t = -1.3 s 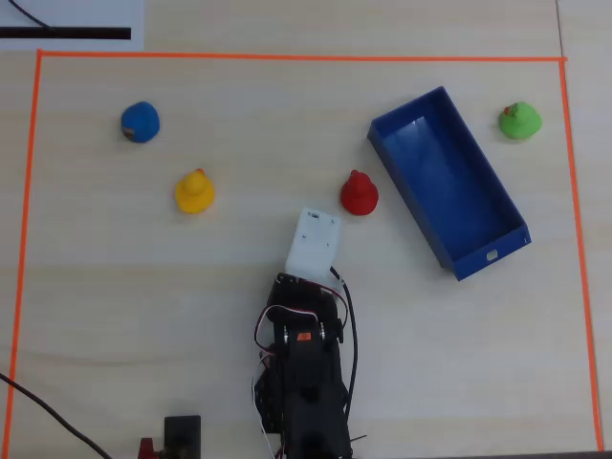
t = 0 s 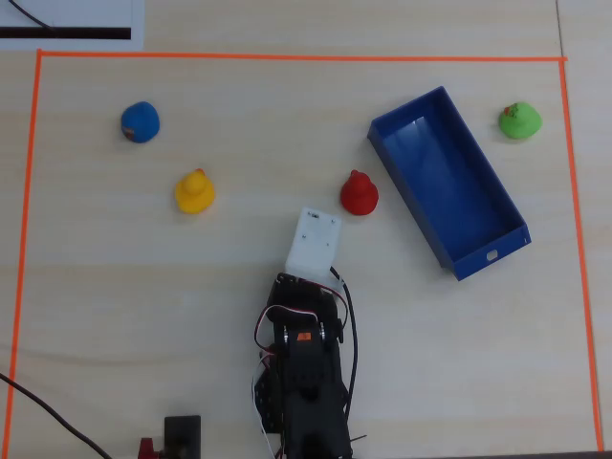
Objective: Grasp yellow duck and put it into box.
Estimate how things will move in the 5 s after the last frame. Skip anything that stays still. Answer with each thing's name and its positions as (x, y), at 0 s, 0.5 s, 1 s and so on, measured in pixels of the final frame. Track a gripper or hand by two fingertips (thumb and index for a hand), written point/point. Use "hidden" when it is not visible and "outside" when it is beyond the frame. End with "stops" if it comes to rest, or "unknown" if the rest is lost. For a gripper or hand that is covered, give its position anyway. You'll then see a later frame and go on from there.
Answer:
yellow duck: (194, 192) (194, 192) (194, 192) (194, 192) (194, 192) (194, 192) (194, 192) (194, 192) hidden hidden (520, 164)
gripper: (298, 280)/(298, 280) (298, 280)/(298, 280) (298, 280)/(298, 280) (304, 228)/(251, 222) (257, 217)/(195, 209) (222, 205)/(164, 187) (221, 197)/(168, 176) (224, 201)/(180, 183) (216, 201)/(195, 191) (288, 130)/(281, 125) (538, 167)/(532, 161)

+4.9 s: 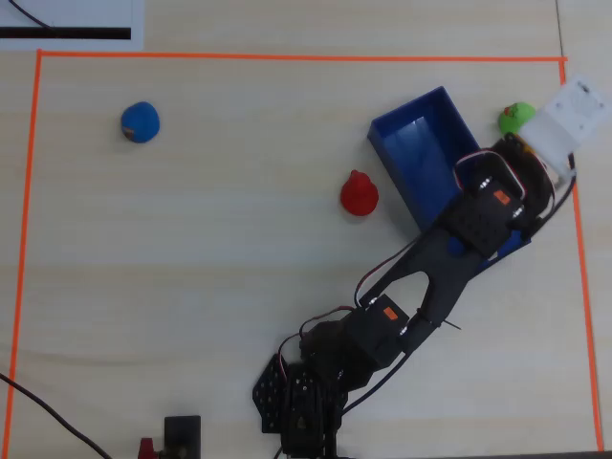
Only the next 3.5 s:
yellow duck: (520, 164) hidden hidden (482, 225) (482, 225) (482, 225) (482, 225) hidden
human hand: outside outside outside outside outside outside (475, 234)/(483, 205) (447, 215)/(465, 177)
gripper: (527, 150)/(521, 144) (502, 209)/(496, 203) (476, 218)/(470, 213) (481, 216)/(450, 185) (340, 241)/(340, 241) (312, 277)/(312, 277) (309, 285)/(300, 285) (309, 285)/(299, 285)

